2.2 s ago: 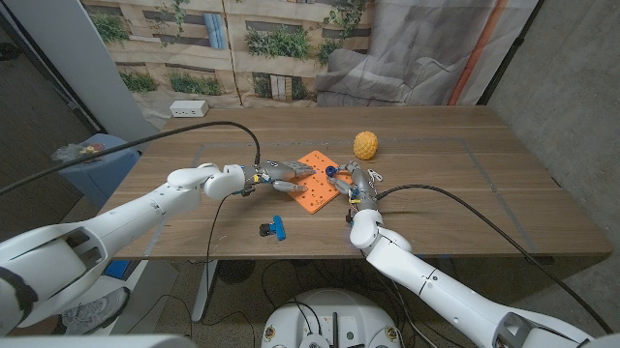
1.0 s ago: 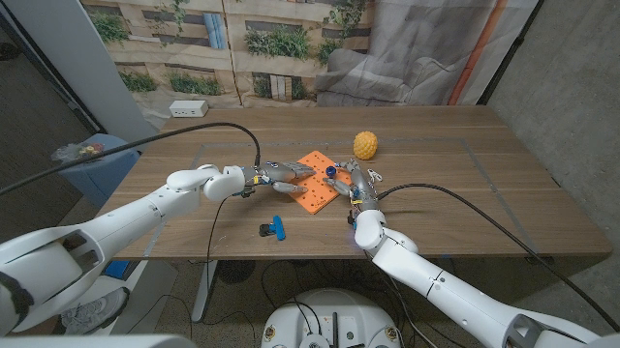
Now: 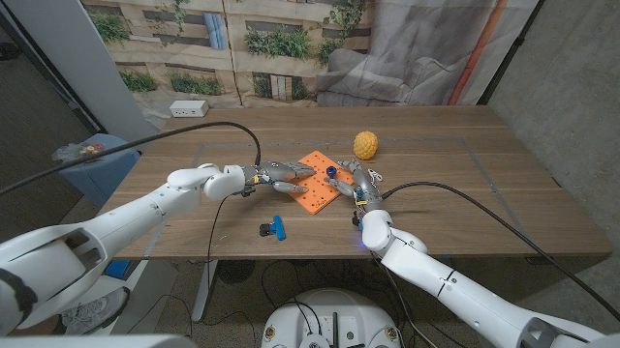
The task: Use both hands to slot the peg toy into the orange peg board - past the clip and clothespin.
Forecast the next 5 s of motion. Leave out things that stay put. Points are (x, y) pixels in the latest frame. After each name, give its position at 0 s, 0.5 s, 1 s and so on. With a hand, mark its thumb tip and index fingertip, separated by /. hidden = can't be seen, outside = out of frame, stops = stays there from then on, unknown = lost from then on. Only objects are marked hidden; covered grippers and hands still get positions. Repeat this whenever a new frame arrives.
robot's right hand: (330, 175) (333, 168) (335, 159) (334, 158) (333, 159) (333, 161) (332, 165) (332, 171) (331, 175) stops

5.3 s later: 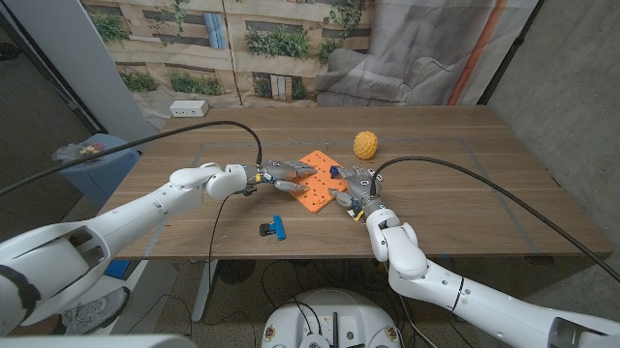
right robot hand: (328, 189)/(336, 168) (328, 189)/(336, 168) (328, 189)/(336, 168) (327, 188)/(336, 168) (328, 183)/(337, 164) (327, 177)/(336, 159) (324, 177)/(331, 158) (322, 181)/(330, 162) (324, 184)/(332, 166) stops

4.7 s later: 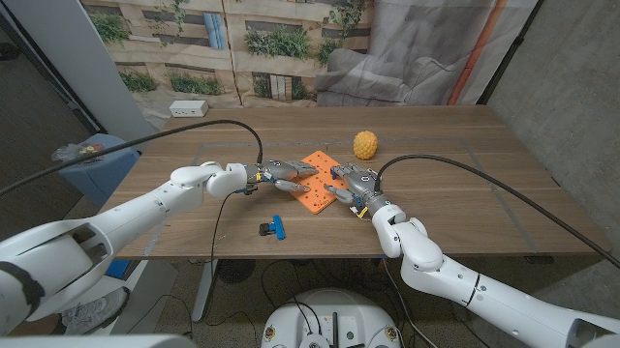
robot's right hand: (329, 176) (328, 178) (328, 179) (329, 181) (328, 184) (327, 186) stops

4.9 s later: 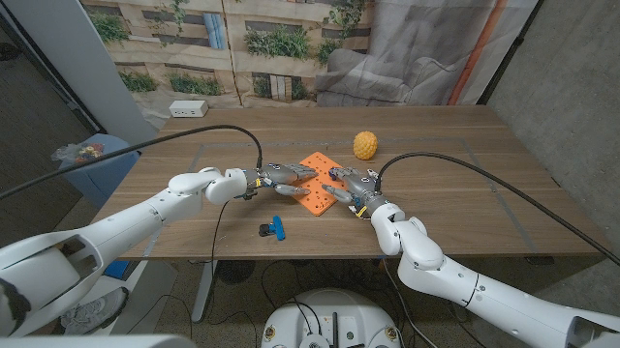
left robot hand: (310, 191)/(318, 174) (310, 191)/(318, 174) (310, 191)/(318, 174) (310, 191)/(318, 174) (309, 191)/(317, 173) (307, 190)/(316, 174) (304, 181)/(313, 166) (304, 170)/(311, 153) (301, 157)/(302, 140) (289, 142)/(285, 127) (272, 132)/(267, 119)
right robot hand: (322, 187)/(329, 171) (322, 185)/(329, 171) (322, 180)/(332, 167) (323, 173)/(333, 160) (325, 166)/(333, 153) (331, 159)/(340, 146) (343, 150)/(351, 139) (356, 142)/(364, 133) (370, 134)/(378, 128) (382, 127)/(388, 122) (391, 133)/(392, 120)

